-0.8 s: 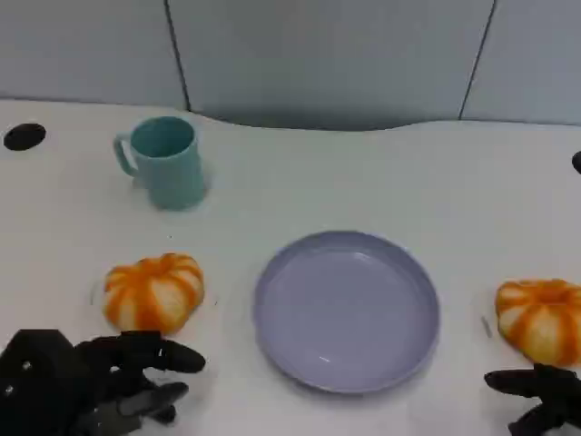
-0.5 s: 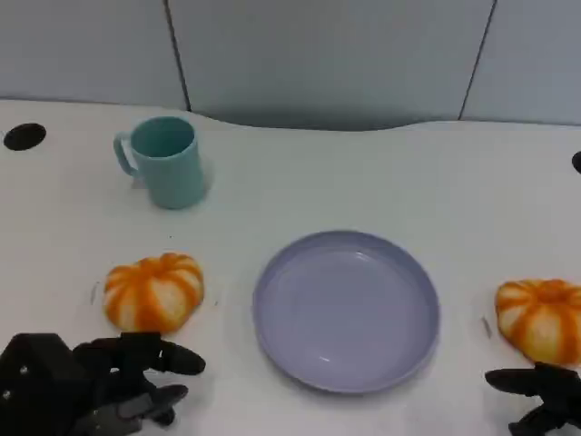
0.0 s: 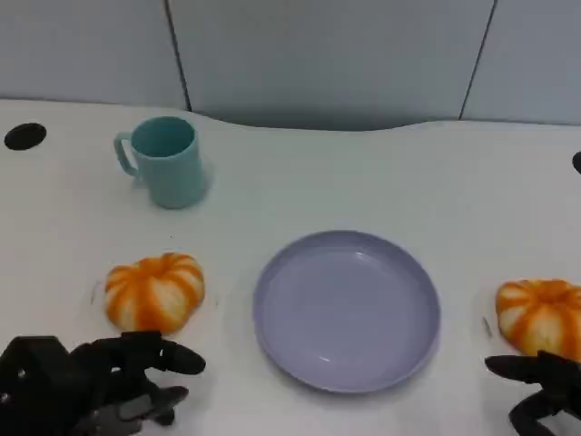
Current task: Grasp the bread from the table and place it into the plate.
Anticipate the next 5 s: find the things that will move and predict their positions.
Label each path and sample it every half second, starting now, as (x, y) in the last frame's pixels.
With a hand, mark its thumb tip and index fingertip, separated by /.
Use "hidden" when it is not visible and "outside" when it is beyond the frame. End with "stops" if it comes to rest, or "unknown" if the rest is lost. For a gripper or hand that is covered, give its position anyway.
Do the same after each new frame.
orange striped bread: (153, 294) (153, 294) (153, 294) (153, 294) (153, 294) (153, 294) (155, 288) (162, 277) (171, 265) (209, 260) (248, 254)
left robot hand: (186, 391)/(203, 367) (189, 389)/(209, 354) (177, 373)/(201, 302) (162, 358)/(185, 252) (158, 344)/(176, 247) (161, 326)/(174, 255) (163, 309)/(176, 255) (166, 300)/(182, 249) (171, 293)/(186, 243) (207, 294)/(221, 237) (243, 295)/(257, 231)
right robot hand: (511, 416)/(486, 362) (507, 412)/(482, 360) (500, 412)/(476, 362) (492, 413)/(468, 363) (490, 417)/(465, 364) (490, 421)/(465, 367) (491, 428)/(466, 371) (493, 431)/(468, 371) (496, 430)/(470, 368) (495, 427)/(469, 367) (494, 425)/(468, 366)

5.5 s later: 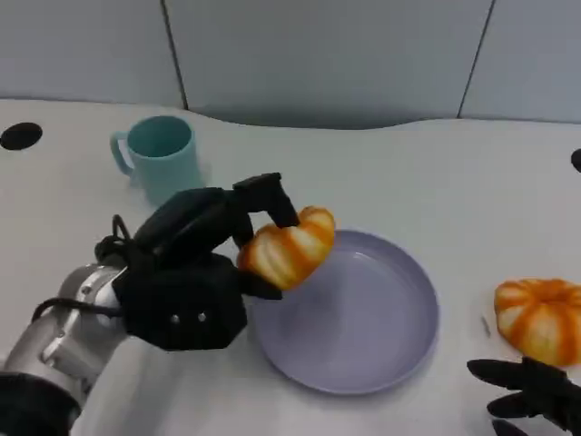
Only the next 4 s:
orange striped bread: (286, 249) (343, 268) (346, 302) (352, 307) (355, 299) (356, 293) stops
purple plate: (347, 312) (347, 312) (347, 312) (362, 299) (370, 292) stops
left robot hand: (280, 295)/(292, 224) (328, 309)/(351, 245) (329, 334)/(360, 287) (323, 335)/(374, 293) (310, 316)/(388, 253) (281, 302)/(365, 213) (221, 314)/(266, 221) (178, 346)/(187, 304) (176, 359)/(164, 344)
right robot hand: (493, 422)/(468, 365) (492, 423)/(468, 366) (491, 425)/(466, 368) (491, 427)/(466, 369) (492, 428)/(467, 369) (492, 431)/(468, 372) (495, 434)/(469, 378) (494, 434)/(469, 378) (504, 423)/(479, 368)

